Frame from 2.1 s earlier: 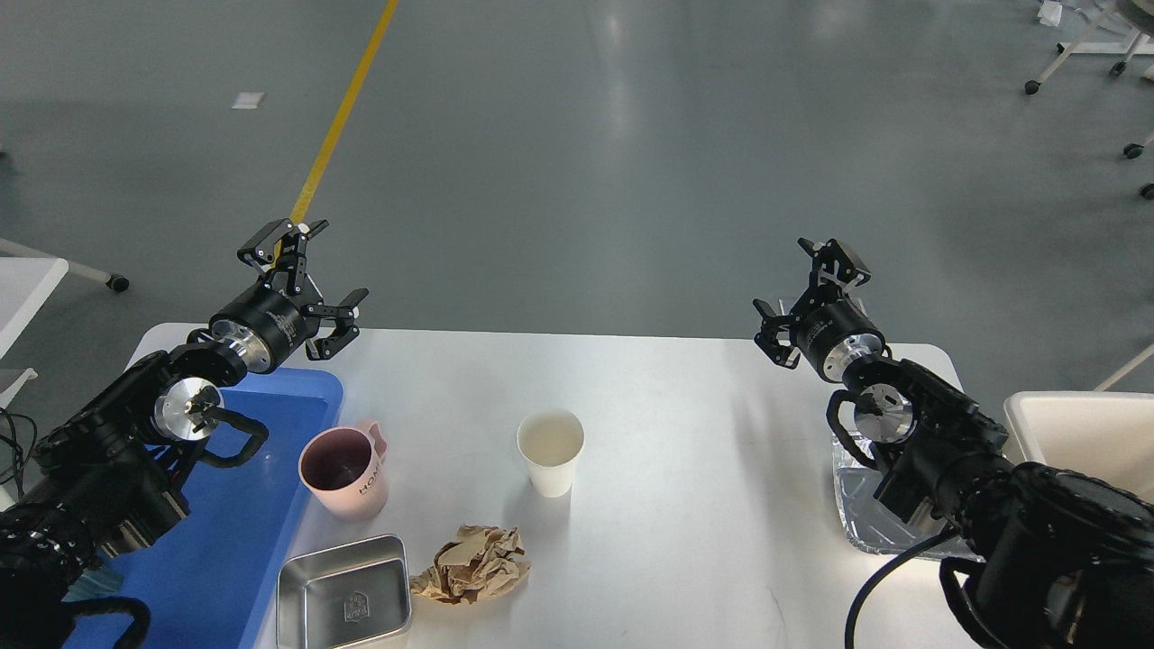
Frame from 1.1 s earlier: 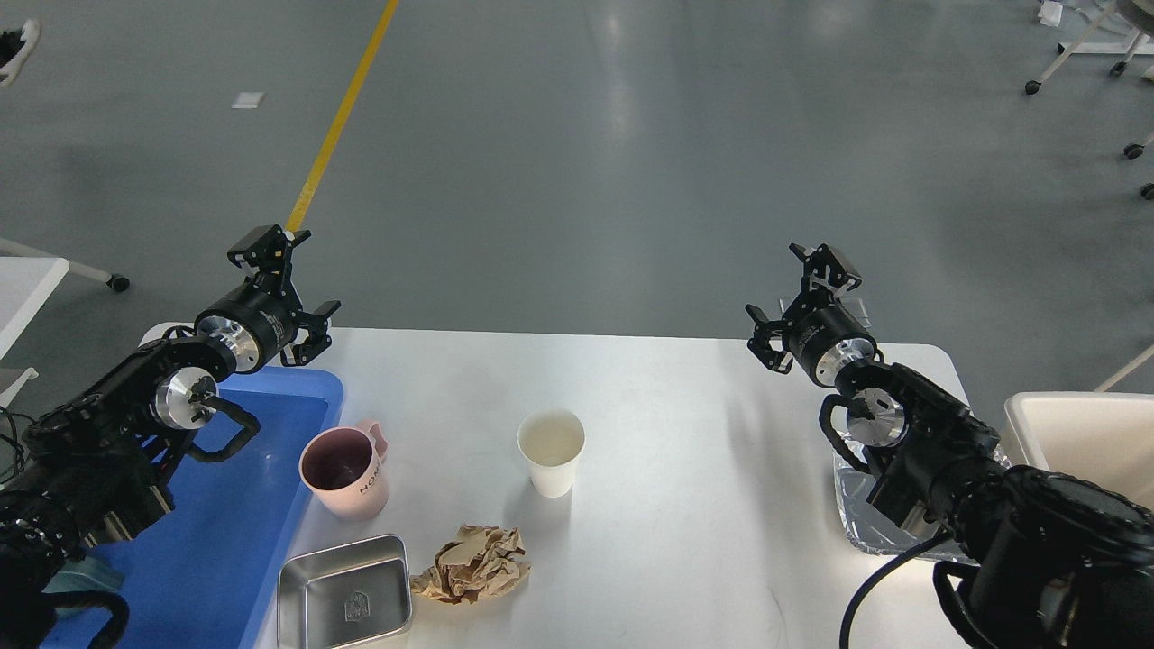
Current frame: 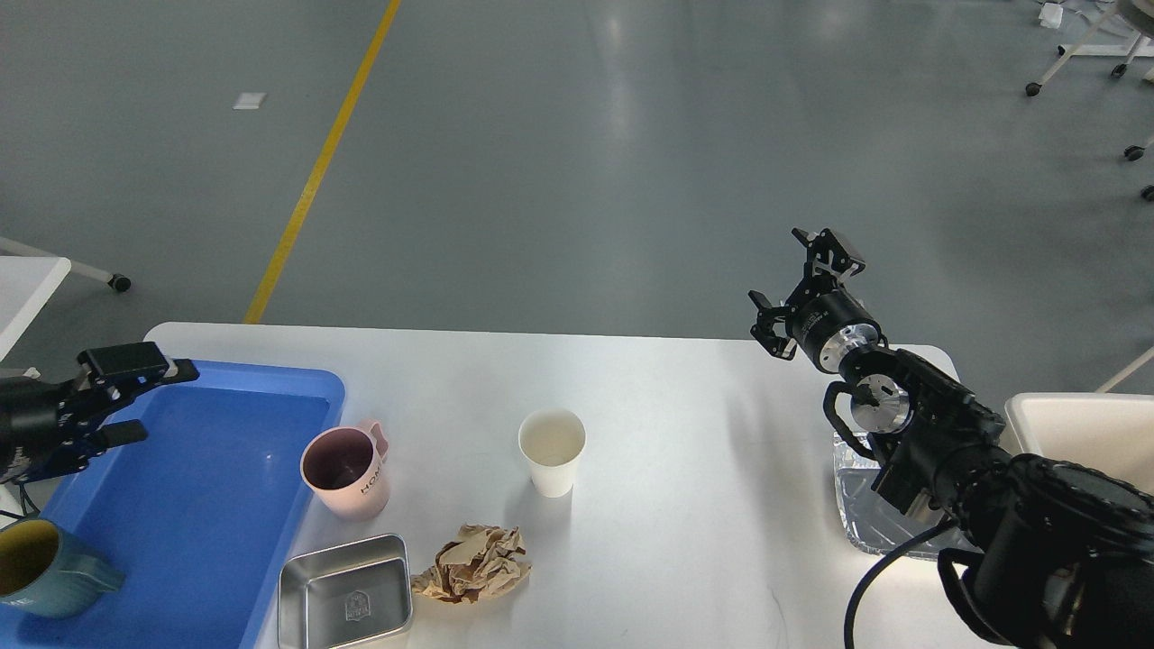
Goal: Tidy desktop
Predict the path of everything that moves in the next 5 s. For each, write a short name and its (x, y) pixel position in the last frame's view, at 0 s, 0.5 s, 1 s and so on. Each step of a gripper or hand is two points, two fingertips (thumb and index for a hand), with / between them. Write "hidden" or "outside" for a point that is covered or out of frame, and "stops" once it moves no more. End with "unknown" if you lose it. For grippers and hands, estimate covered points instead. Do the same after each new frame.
pink mug: (344, 471) (344, 471) (344, 471) (344, 471) (344, 471) (344, 471) (344, 471) (344, 471) (344, 471) (337, 460) (302, 394)
robot's left gripper: (179, 372)/(129, 427) outside outside (130, 371)/(58, 416) (272, 386)/(207, 419) (293, 447)/(226, 478) (319, 451)/(254, 479) (323, 457)/(287, 471) (314, 474)/(314, 474) (305, 473)/(305, 473) (340, 415)/(340, 415)
robot's right gripper: (790, 229)/(752, 286) (790, 224)/(755, 283) (788, 225)/(753, 284) (789, 223)/(754, 282) (790, 222)/(755, 281) (791, 223)/(756, 281) (804, 225)/(769, 284) (807, 224)/(772, 283) (808, 226)/(772, 284) (808, 226)/(773, 284) (822, 219)/(786, 277)

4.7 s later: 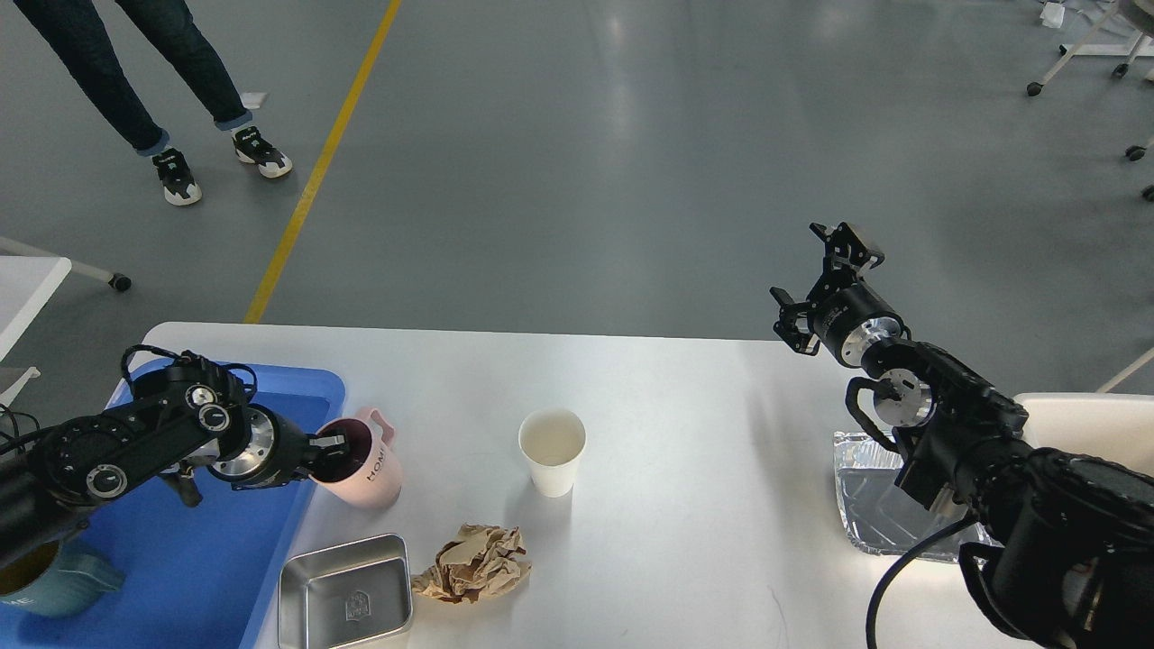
pink mug: (355, 460) (253, 334) hidden hidden (153, 394) (229, 448) (210, 482) (191, 517) (180, 548) (190, 565) (190, 571)
robot's left gripper: (324, 469)/(324, 469) (284, 367)/(284, 367) outside outside (127, 398)/(127, 398) (202, 438)/(201, 438) (140, 494)/(140, 494) (147, 523)/(146, 523) (140, 542)/(139, 542) (162, 547)/(132, 547) (212, 485)/(126, 498)
robot's right gripper: (810, 225)/(774, 283) (831, 214)/(794, 273) (832, 193)/(794, 253) (834, 182)/(796, 243) (850, 174)/(811, 235) (853, 163)/(813, 225) stops

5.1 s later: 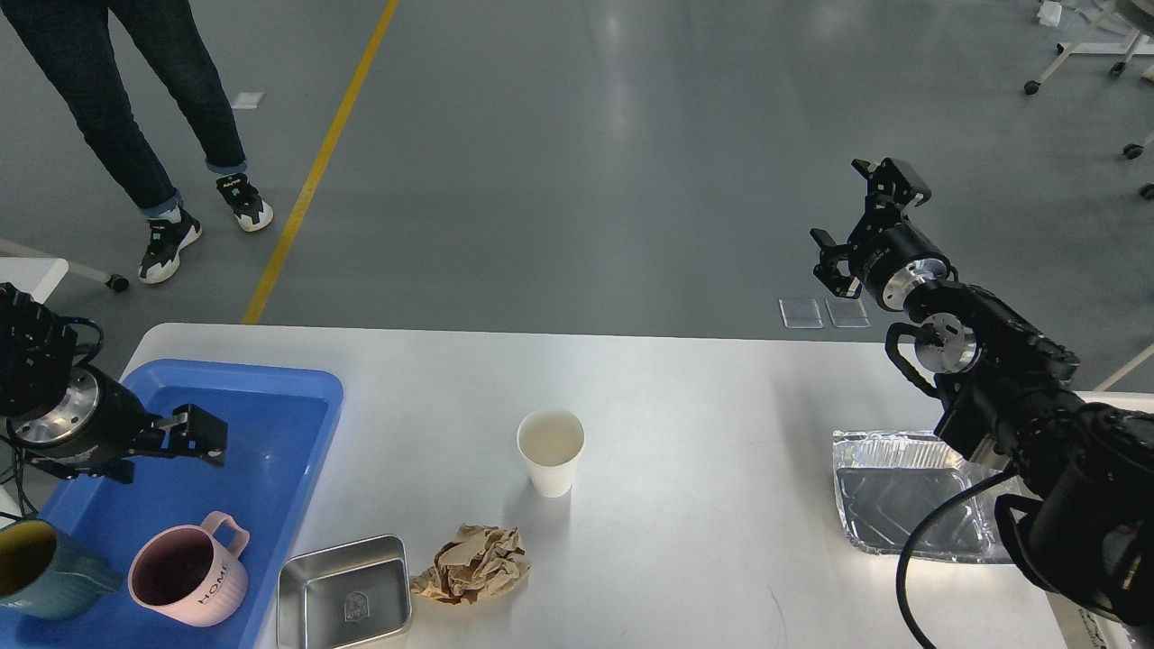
bystander's hand: outside outside (111, 10)/(133, 23) (126, 66)/(146, 80) (120, 77)/(142, 88) (40, 75)/(65, 84) (15, 57)/(36, 66) (24, 46)/(40, 46) (76, 27)/(90, 29) outside outside
robot's left gripper: (219, 454)/(134, 470) (335, 304)/(292, 359) (305, 188)/(282, 242) (227, 298)/(162, 314) (87, 295)/(2, 295) (94, 261)/(23, 258) (77, 273)/(1, 265) (99, 480)/(28, 474) (93, 538)/(22, 535) (213, 481)/(162, 481) (269, 430)/(218, 428)

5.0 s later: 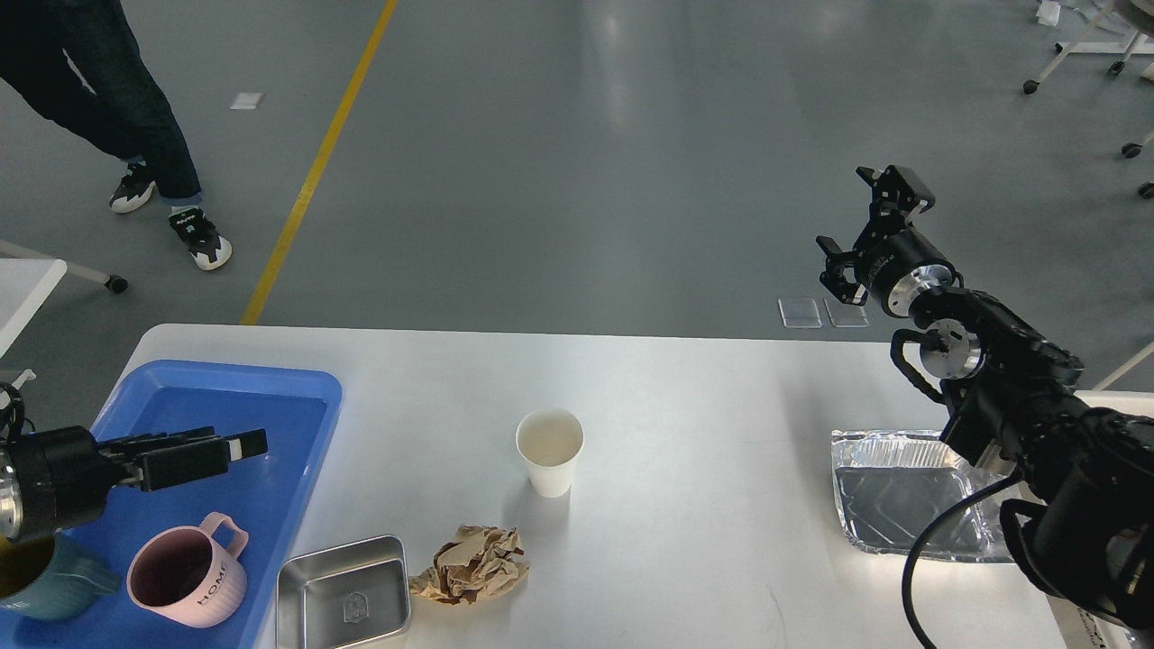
small stainless steel tray: (344, 595) (344, 595) (344, 595) (344, 595) (344, 595) (344, 595) (344, 595) (344, 595) (344, 595) (344, 595) (344, 546)
robot's left gripper: (268, 431)/(216, 428) (299, 457)/(242, 453) (319, 475)/(257, 466) (356, 527)/(297, 507) (347, 532)/(287, 513) (353, 554)/(294, 533) (351, 550)/(291, 532) (360, 555)/(300, 537) (365, 560)/(306, 540) (338, 565)/(312, 555) (305, 544)/(304, 543)
robot's right gripper: (858, 170)/(822, 232) (858, 176)/(822, 238) (864, 172)/(827, 234) (886, 167)/(848, 230) (884, 173)/(846, 235) (893, 177)/(855, 239) (891, 181)/(853, 243) (893, 185)/(856, 247) (897, 192)/(860, 253) stops

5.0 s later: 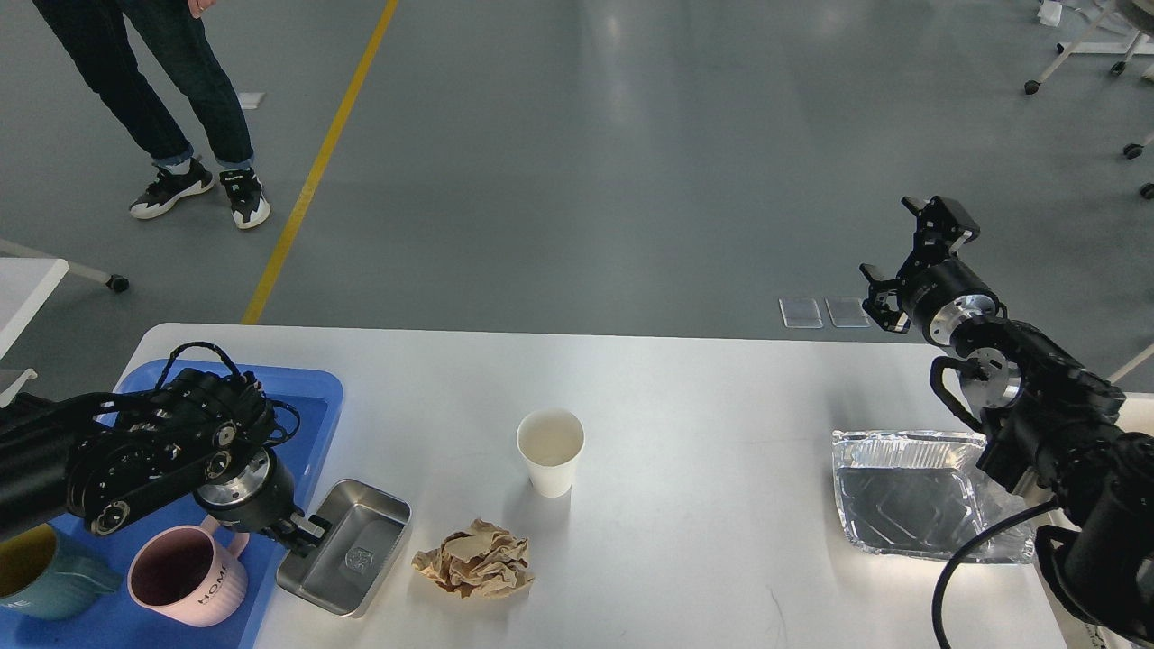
small stainless steel tray: (344, 546) (352, 535) (365, 458) (356, 284) (289, 202) (206, 303) (174, 363) (153, 405) (162, 430) (174, 450) (175, 456)
robot's left gripper: (305, 543)/(304, 543) (317, 523)/(317, 523) (347, 457)/(347, 457) (332, 248)/(332, 248) (201, 187)/(201, 187) (134, 324)/(134, 324) (133, 381)/(133, 381) (107, 432)/(107, 432) (119, 457)/(119, 457) (141, 462)/(116, 475) (177, 421)/(117, 469)
robot's right gripper: (903, 199)/(865, 259) (903, 206)/(866, 267) (912, 209)/(874, 270) (914, 201)/(876, 262) (930, 187)/(891, 249) (907, 196)/(869, 257) (865, 202)/(827, 262) (823, 216)/(787, 274) (805, 223)/(770, 282) stops

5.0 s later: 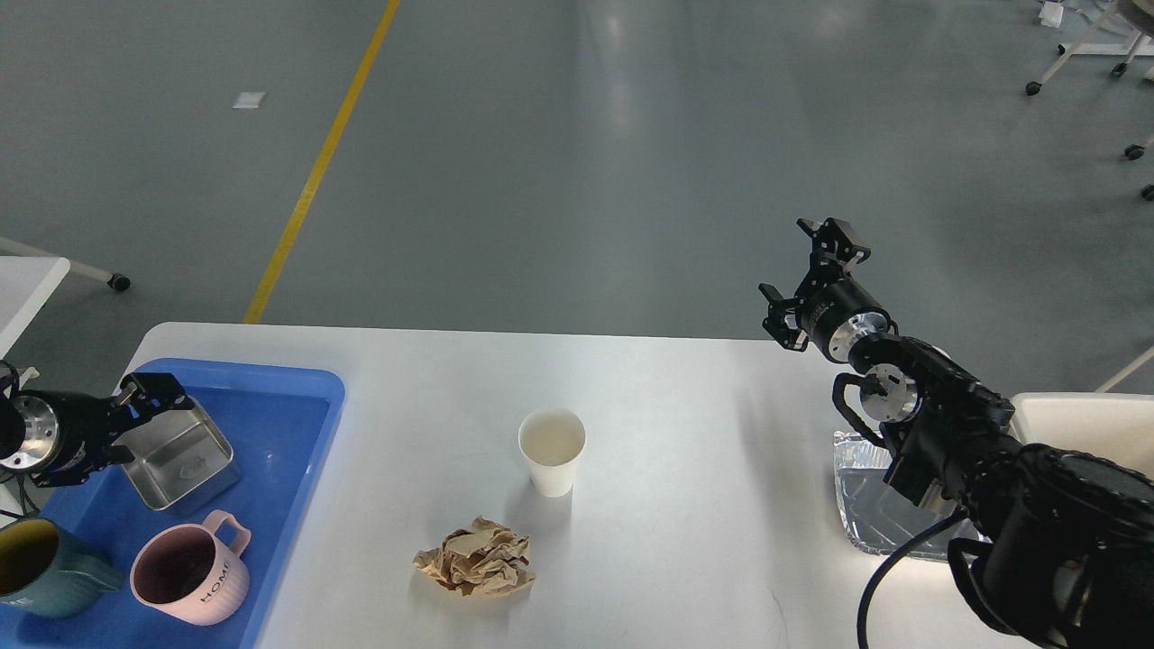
robot's left gripper: (180, 412)/(122, 461) (293, 117)/(284, 189) (331, 188)/(395, 240) (316, 217)/(390, 252) (332, 222)/(406, 256) (341, 230)/(411, 268) (329, 228)/(399, 267) (339, 236)/(407, 277) (338, 234)/(406, 276) (351, 235)/(417, 279) (340, 236)/(406, 280)
robot's right gripper: (797, 221)/(763, 280) (792, 218)/(758, 277) (786, 228)/(754, 287) (791, 225)/(757, 283) (798, 218)/(763, 275) (761, 266)/(781, 317) (888, 299)/(927, 334) (829, 274)/(862, 306) (840, 320)/(865, 349) (976, 432)/(1019, 449) (1139, 459)/outside

